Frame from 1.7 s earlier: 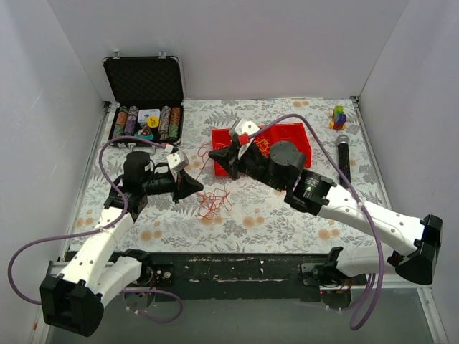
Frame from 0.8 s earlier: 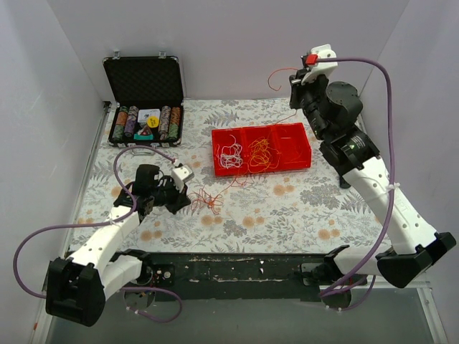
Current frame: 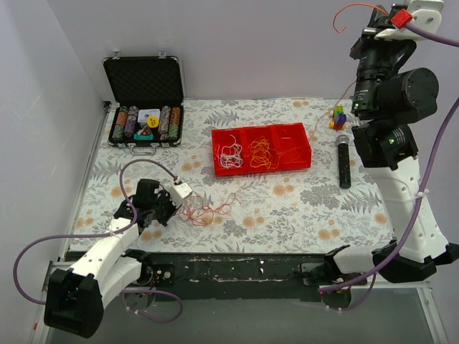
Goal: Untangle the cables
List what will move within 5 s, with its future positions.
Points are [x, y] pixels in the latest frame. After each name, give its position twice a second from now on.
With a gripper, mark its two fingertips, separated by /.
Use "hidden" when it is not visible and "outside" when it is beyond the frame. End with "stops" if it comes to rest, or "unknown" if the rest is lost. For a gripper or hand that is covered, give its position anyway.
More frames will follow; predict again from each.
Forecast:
thin orange cable: [313, 120] [403, 55] [408, 37] [317, 80] [335, 82] [321, 80] [322, 82] [324, 81] [327, 78] [324, 78] [317, 78]
bundled orange cable: [196, 211] [184, 208] [178, 205] [181, 205] stops
robot's left gripper: [175, 212]/[175, 213] [163, 212]/[163, 212] [151, 196]/[152, 197] [165, 197]/[165, 198] [167, 198]/[167, 199] [167, 201]/[168, 201] [167, 201]/[168, 202] [168, 202]/[168, 203] stops
robot's right gripper: [381, 5]/[381, 5] outside outside outside [337, 6]/[337, 6] [333, 3]/[333, 3] [330, 0]/[330, 0] [321, 4]/[321, 4] outside outside outside

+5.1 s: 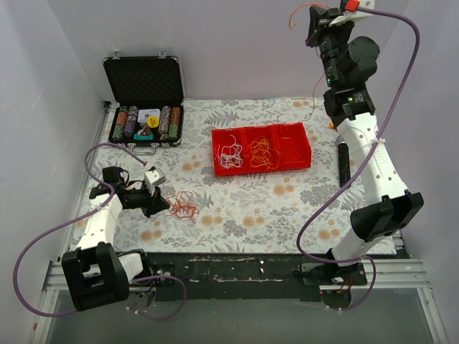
thin orange cable: [314, 77] [309, 98] [307, 105] [303, 117] [303, 141] [307, 157] [309, 161] [309, 161] [306, 160] [303, 155] [301, 154]
robot's right gripper: [314, 6]/[314, 6] [298, 61]/[298, 61] [290, 62]/[290, 62] [281, 93]/[281, 93] [288, 119]/[288, 119] [294, 140]/[294, 140] [288, 140]/[307, 144] [290, 138]/[311, 142] [304, 173]/[321, 177] [306, 178]/[314, 180] [302, 178]/[310, 180]

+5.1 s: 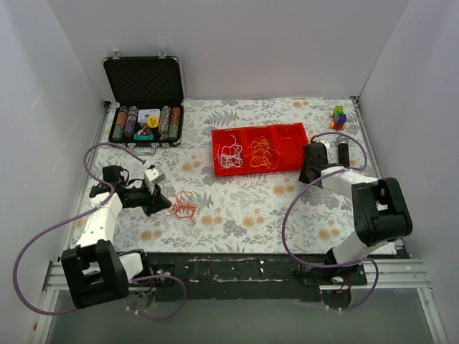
thin orange cable: [301, 153] [299, 152] [296, 146] [293, 140] [292, 140] [293, 139] [294, 139] [295, 137] [296, 138] [293, 140] [293, 141]
robot's right gripper: [304, 178]/[308, 179] [304, 177]/[304, 177] [303, 147]/[303, 147] [292, 95]/[292, 95] [286, 130]/[286, 130] [295, 144]/[295, 144] [300, 151]/[300, 151] [303, 136]/[303, 136] [304, 134]/[304, 134] [297, 138]/[297, 138] [292, 137]/[292, 137]

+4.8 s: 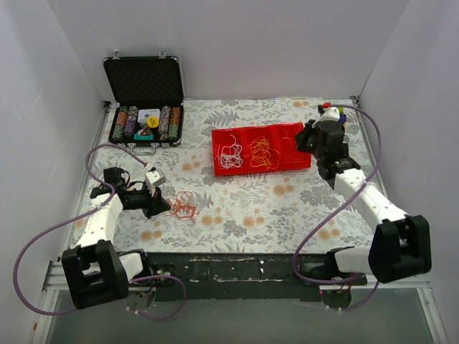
bundled orange cable: [183, 206] [183, 206] [183, 206] [183, 206] [182, 206] [183, 203] [183, 188] [175, 175] [173, 177] [178, 178] [181, 179]
robot's left gripper: [171, 207]/[171, 207] [171, 209]/[171, 209] [171, 208]/[171, 208] [171, 207]/[171, 208] [171, 207]/[171, 207] [172, 190]/[172, 190] [167, 157]/[167, 157] [167, 146]/[167, 146] [166, 139]/[166, 140] stops
robot's right gripper: [297, 135]/[297, 135] [289, 136]/[289, 136] [287, 135]/[287, 135] [284, 140]/[292, 142] [282, 104]/[290, 106] [217, 172]/[229, 161] [199, 190]/[208, 176] [190, 186]/[201, 170] [169, 191]/[173, 183] [184, 174]/[186, 171] [174, 182]/[181, 173]

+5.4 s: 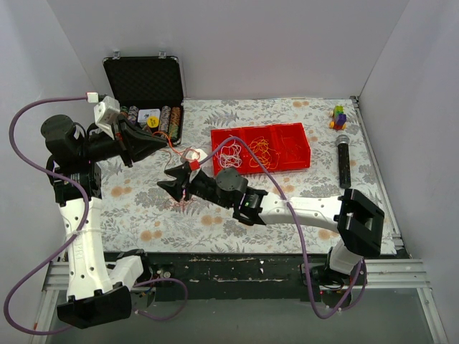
bundled orange cable: [179, 179] [184, 179] [209, 158] [264, 132] [276, 132] [281, 134] [287, 141] [290, 147] stops
robot's left gripper: [167, 141]/[167, 141] [167, 141]/[167, 142] [159, 130]/[172, 150] [156, 144]/[173, 159] [155, 149]/[173, 166] [156, 152]/[173, 168] [156, 156]/[173, 171] [156, 156]/[173, 171] [156, 157]/[173, 171] [155, 158]/[172, 168] [147, 160]/[168, 165]
robot's right gripper: [157, 182]/[164, 171] [165, 171]/[165, 171] [206, 136]/[206, 136] [262, 93]/[262, 93] [288, 88]/[288, 88] [292, 99]/[292, 99] [298, 125]/[298, 125] [299, 136]/[299, 136] [291, 128]/[300, 127] [286, 126]/[309, 126] [288, 150]/[311, 148]

